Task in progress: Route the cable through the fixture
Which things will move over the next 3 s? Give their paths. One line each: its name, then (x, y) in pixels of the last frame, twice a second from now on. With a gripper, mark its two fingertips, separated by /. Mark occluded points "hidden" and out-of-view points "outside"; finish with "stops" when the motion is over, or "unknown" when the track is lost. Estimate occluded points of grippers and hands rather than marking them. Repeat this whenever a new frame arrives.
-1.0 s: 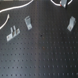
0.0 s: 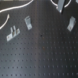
white cable with colored markers: (62, 7) (64, 6) (67, 5) (68, 6) (69, 8) (68, 11) (67, 12)
robot gripper: (77, 3)/(77, 2) (76, 6)/(77, 5) (73, 9)/(75, 8) (71, 11)/(73, 10) (70, 12)/(71, 11) (67, 14)/(69, 13) (67, 15)/(69, 14)

